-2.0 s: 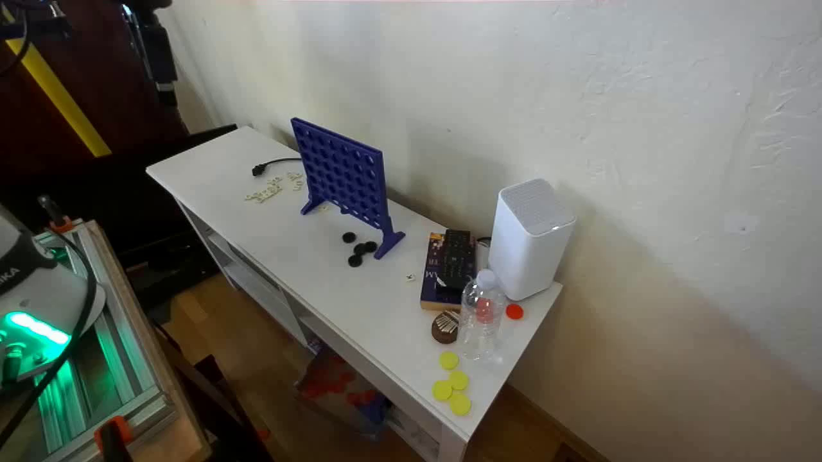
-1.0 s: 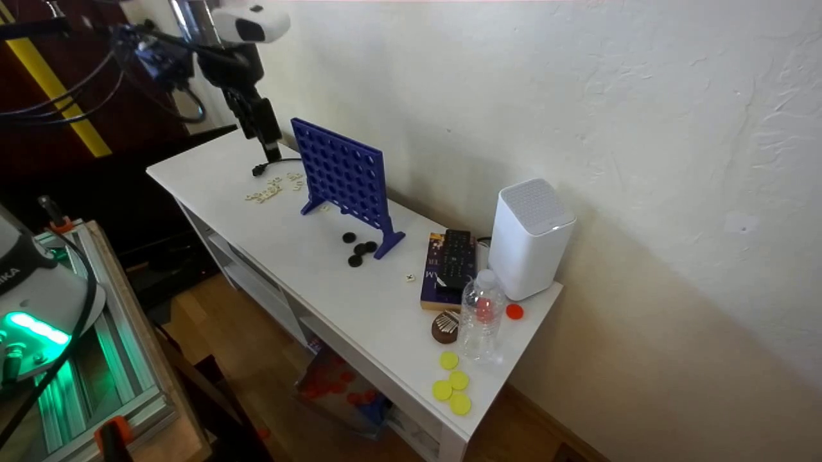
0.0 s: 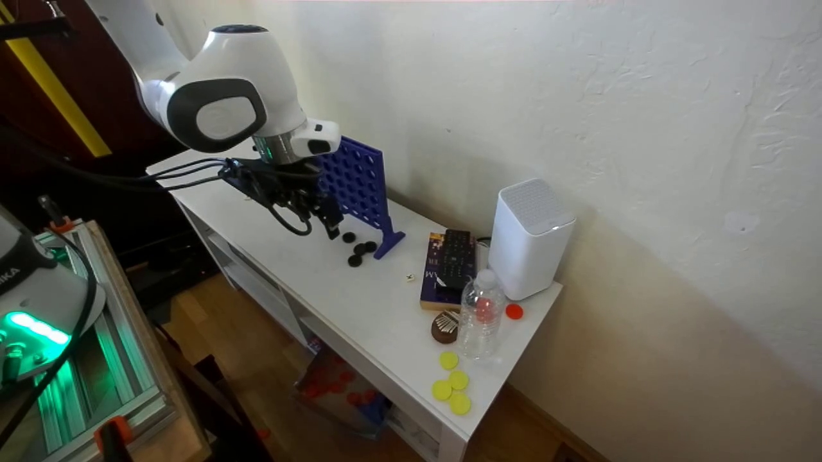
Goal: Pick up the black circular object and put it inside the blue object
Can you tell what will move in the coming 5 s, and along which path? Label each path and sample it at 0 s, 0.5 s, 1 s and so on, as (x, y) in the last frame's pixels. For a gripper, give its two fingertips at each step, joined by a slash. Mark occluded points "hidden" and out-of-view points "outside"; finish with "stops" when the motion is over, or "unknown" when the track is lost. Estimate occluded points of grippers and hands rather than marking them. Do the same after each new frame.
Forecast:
gripper: (334, 235)/(308, 220) (343, 238)/(316, 224) (350, 251)/(325, 238) (353, 257)/(337, 249) (354, 258)/(340, 251) (353, 257)/(345, 253) (351, 256)/(348, 255) (344, 257)/(341, 255) (341, 251)/(337, 247) (347, 253)/(331, 240) (354, 257)/(332, 242)

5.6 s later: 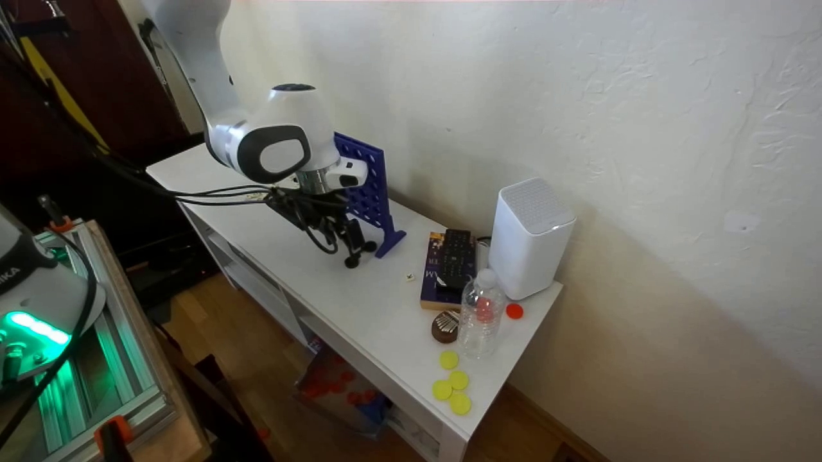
black disc: (351, 262) (351, 262) (351, 262) (351, 262) (349, 259) (345, 260) (331, 263) (345, 233) (352, 163) (352, 136) (352, 116)
gripper: (355, 258)/(333, 244) (357, 264)/(335, 249) (365, 268)/(345, 252) (359, 268)/(343, 251) (357, 263)/(350, 254) (354, 262)/(346, 254) (340, 267)/(334, 257) (347, 236)/(341, 225) (362, 159)/(351, 151) (360, 145)/(347, 137) (357, 97)/(344, 92)

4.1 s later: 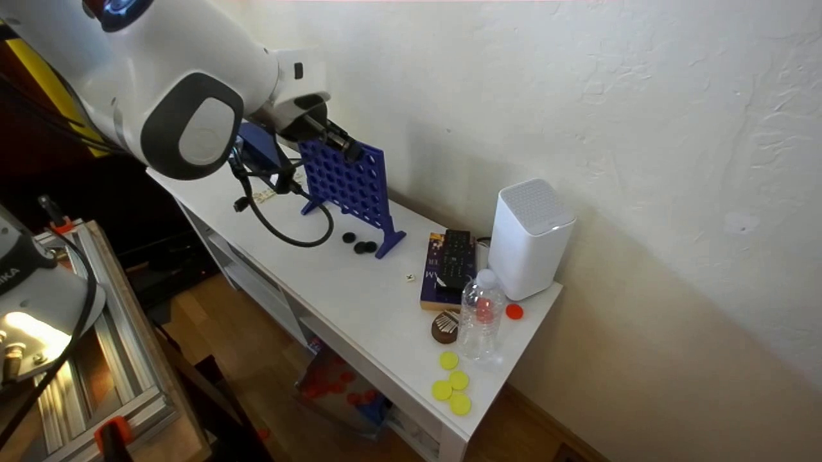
black disc: (353, 153) (352, 133) (351, 113) (351, 97) (351, 96) (351, 97) (349, 109) (348, 120) (348, 127) (352, 128) (355, 128)
gripper: (360, 155)/(348, 147) (360, 136)/(347, 129) (356, 98)/(343, 92) (356, 98)/(343, 92) (356, 98)/(343, 92) (356, 98)/(343, 92) (361, 104)/(348, 98) (358, 118)/(345, 111) (352, 127)/(339, 121) (354, 129)/(341, 124) (359, 124)/(346, 119)

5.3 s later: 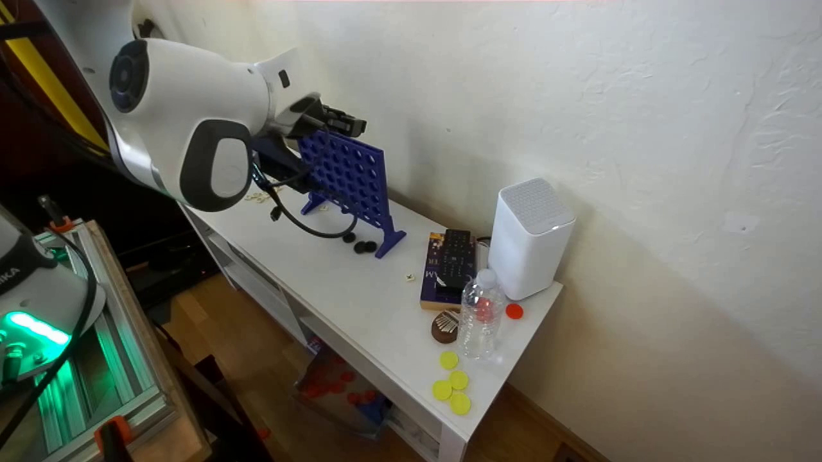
black disc: (357, 128) (360, 133) (363, 137) (363, 137) (362, 136) (362, 135) (363, 138) (363, 139) (363, 140) stops
gripper: (361, 127)/(348, 121) (365, 131)/(352, 126) (367, 136)/(354, 130) (367, 135)/(354, 130) (366, 134)/(353, 128) (366, 135)/(353, 128) (367, 137)/(354, 129) stops

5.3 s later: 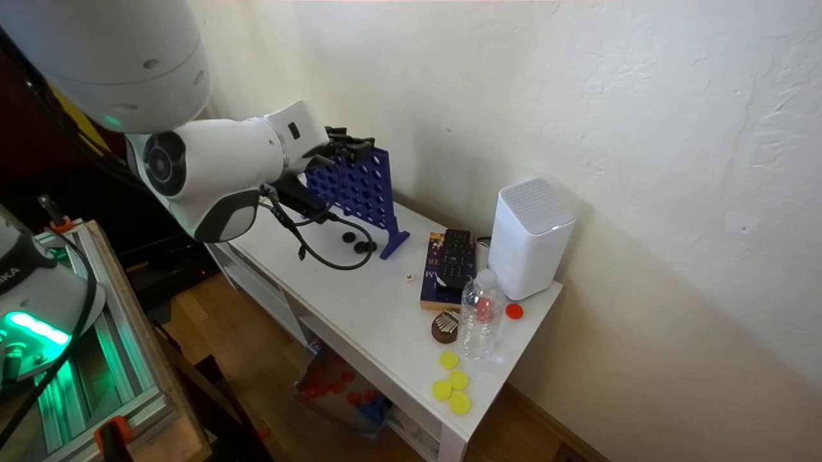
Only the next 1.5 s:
black disc: (365, 148) (365, 152) (369, 185) (374, 217)
gripper: (370, 144)/(345, 134) (372, 145)/(337, 129) (353, 106)/(314, 87) (347, 112)/(311, 96)

